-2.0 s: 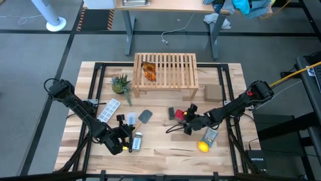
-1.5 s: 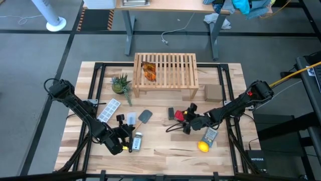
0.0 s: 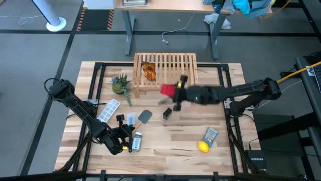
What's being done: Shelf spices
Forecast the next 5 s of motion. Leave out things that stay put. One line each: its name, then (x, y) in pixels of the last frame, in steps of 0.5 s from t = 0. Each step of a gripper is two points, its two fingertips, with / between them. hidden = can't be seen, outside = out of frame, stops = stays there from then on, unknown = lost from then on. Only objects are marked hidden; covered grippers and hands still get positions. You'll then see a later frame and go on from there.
red-lidded spice tin: (168, 92) (167, 76) (169, 69) (170, 68) (168, 69) stops
robot's left gripper: (135, 128)/(135, 128) (135, 128)/(135, 128) (138, 124)/(138, 124) (139, 124)/(139, 124) (139, 124)/(139, 124) (139, 124)/(139, 124) (139, 124)/(139, 124) (133, 112)/(133, 112) (120, 103)/(120, 103) (123, 122)/(123, 122) (126, 120)/(126, 120)
robot's right gripper: (166, 93)/(167, 86) (169, 74)/(170, 68) (166, 72)/(166, 66) (168, 72)/(168, 67) (168, 72)/(169, 63) (168, 72)/(170, 62) (178, 79)/(178, 71) (190, 112)/(185, 105) (191, 130)/(185, 121) (187, 125)/(183, 117) (181, 120)/(180, 113)

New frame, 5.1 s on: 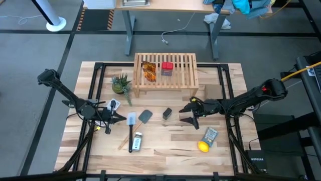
black spice tin: (167, 114) (167, 114) (165, 114) (163, 115) (161, 115) (160, 116) (160, 117) (159, 118) (158, 121) (157, 123) (155, 126)
robot's right gripper: (180, 120)/(179, 112) (172, 122)/(173, 115) (168, 118)/(170, 110) (164, 115)/(166, 107) (164, 122)/(165, 114) (164, 124)/(165, 116) (163, 120)/(164, 112) (160, 120)/(159, 111) (161, 124)/(160, 116) (161, 126)/(161, 122) (161, 130)/(160, 127)

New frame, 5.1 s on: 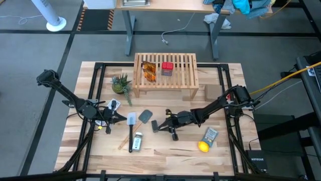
black spice tin: (155, 126) (151, 126) (151, 126) (151, 126) (151, 127) (151, 126) (151, 126) (150, 125) (149, 123) stops
robot's left gripper: (127, 119)/(127, 119) (127, 119)/(127, 119) (127, 119)/(127, 119) (127, 119)/(127, 119) (127, 119)/(127, 119) (128, 111)/(128, 111) (126, 109)/(126, 109) stops
robot's right gripper: (159, 130)/(158, 127) (152, 132)/(152, 130) (152, 132)/(152, 130) (153, 138)/(152, 136) (153, 140)/(152, 138) (152, 137)/(151, 135) (153, 137)/(152, 136) (149, 131)/(148, 129) (146, 127)/(146, 125) (149, 129)/(149, 127) (158, 119)/(158, 117)

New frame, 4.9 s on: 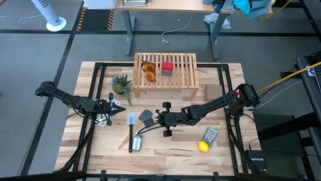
robot's right gripper: (155, 121)/(155, 118) (162, 121)/(162, 119) (159, 122)/(159, 114) (156, 126)/(155, 114) (152, 128)/(150, 117) (152, 127)/(150, 116) (151, 127)/(151, 116) (151, 124)/(150, 116) (150, 122)/(150, 118) (150, 123)/(149, 119) (151, 119)/(150, 114)

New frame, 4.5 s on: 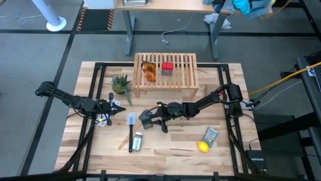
black spice tin: (147, 123) (148, 117) (150, 109) (156, 99) (167, 86) (170, 79) stops
robot's right gripper: (150, 123)/(149, 119) (151, 119)/(150, 114) (154, 110)/(154, 105) (159, 101)/(160, 96) (169, 89)/(171, 85) (173, 80)/(174, 76) (173, 80)/(175, 75) (173, 78)/(176, 72) (176, 100)/(175, 93) (168, 126)/(167, 119) (157, 135)/(156, 128)

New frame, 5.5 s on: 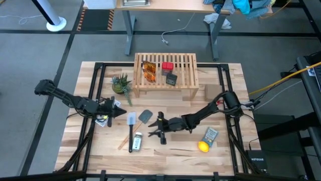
white-capped spice bottle: (137, 142) (137, 142) (137, 142) (140, 143) (144, 145) (144, 145) (144, 145) (144, 144) (145, 143) (144, 142) (144, 140)
robot's left gripper: (127, 112)/(127, 112) (126, 123)/(126, 123) (130, 136)/(130, 136) (137, 142)/(137, 142) (144, 138)/(144, 138) (140, 141)/(140, 141) (137, 154)/(137, 154) (138, 154)/(138, 154) (140, 151)/(140, 151) (140, 150)/(140, 150) (140, 148)/(140, 148)

